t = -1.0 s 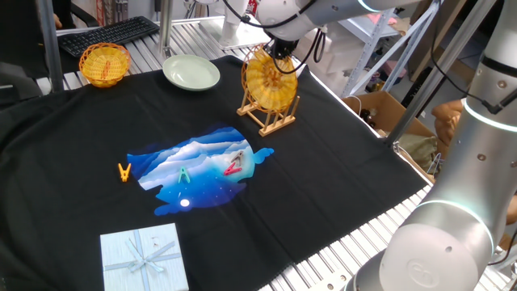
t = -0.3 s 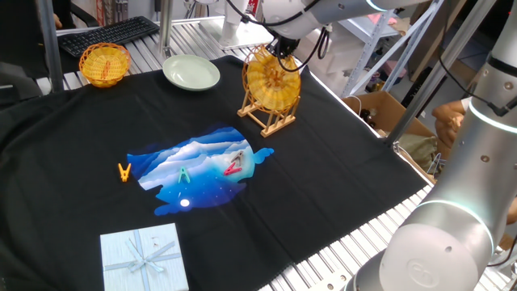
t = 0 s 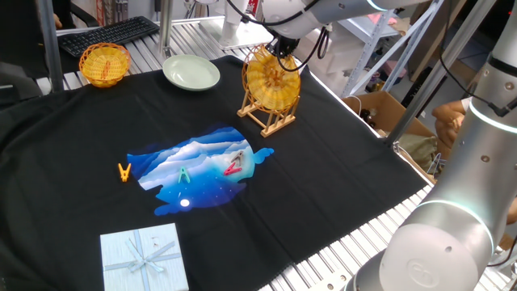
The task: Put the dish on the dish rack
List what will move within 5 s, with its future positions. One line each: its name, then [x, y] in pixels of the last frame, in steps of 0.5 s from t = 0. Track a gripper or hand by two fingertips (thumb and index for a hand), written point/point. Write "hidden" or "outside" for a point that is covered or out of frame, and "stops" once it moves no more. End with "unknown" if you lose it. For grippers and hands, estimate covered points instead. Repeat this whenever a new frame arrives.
human hand on the right: [461, 121]/[456, 127] [463, 120]/[456, 125] [462, 121]/[456, 126] [463, 122]/[457, 127] [463, 123]/[457, 128] [463, 124]/[457, 129] [462, 123]/[455, 128] [463, 120]/[457, 125] [464, 118]/[459, 122] [466, 115]/[461, 119] [468, 113]/[463, 117]

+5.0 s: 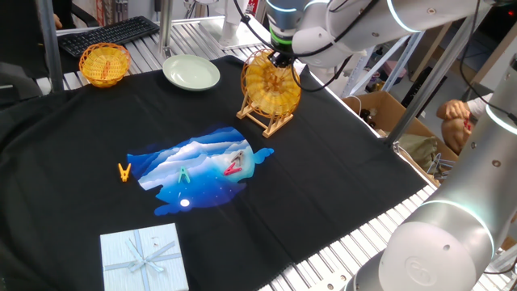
yellow wicker dish: [271, 83] [271, 83] [271, 83] [269, 85] [267, 86] [265, 88] [265, 89] [263, 91] [262, 94] [262, 99] [262, 99]
human hand on the right: [468, 113]/[463, 117] [441, 106]/[432, 104] [433, 133]/[427, 140] [440, 138]/[433, 143] [452, 135]/[446, 141] [459, 136]/[453, 139] [460, 134]/[454, 137] [460, 130]/[454, 134] [456, 132]/[451, 137] [450, 137]/[444, 143] [449, 137]/[443, 143]
gripper: [287, 66]/[288, 65] [287, 66]/[288, 65] [287, 66]/[288, 65] [286, 67]/[287, 66] [280, 71]/[291, 66] [272, 72]/[298, 64] [270, 73]/[299, 67] [270, 77]/[299, 72] [266, 79]/[295, 74] [261, 82]/[291, 76] [258, 81]/[288, 77]

